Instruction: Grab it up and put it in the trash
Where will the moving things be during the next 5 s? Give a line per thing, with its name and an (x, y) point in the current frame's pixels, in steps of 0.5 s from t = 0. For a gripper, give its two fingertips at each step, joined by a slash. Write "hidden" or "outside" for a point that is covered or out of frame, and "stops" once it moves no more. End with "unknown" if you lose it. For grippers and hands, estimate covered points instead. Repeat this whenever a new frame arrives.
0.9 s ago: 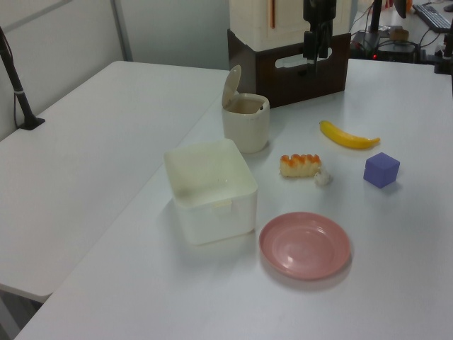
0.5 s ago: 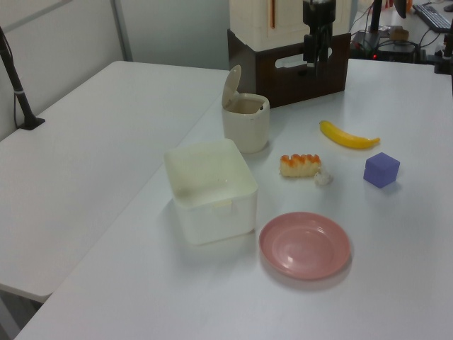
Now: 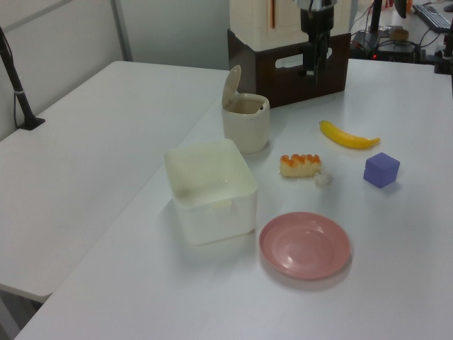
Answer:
crumpled white paper ball: (323, 178) (323, 178) (323, 178) (323, 179) (324, 180) (306, 148) (281, 89) (248, 110) hidden hidden hidden
gripper: (322, 68)/(312, 83) (315, 101)/(308, 117) (319, 151)/(308, 168) (323, 169)/(312, 185) (321, 179)/(318, 184) (308, 156)/(307, 157) (279, 89)/(278, 90) (253, 97)/(247, 99) (263, 86)/(245, 93) (304, 86)/(288, 99) unknown

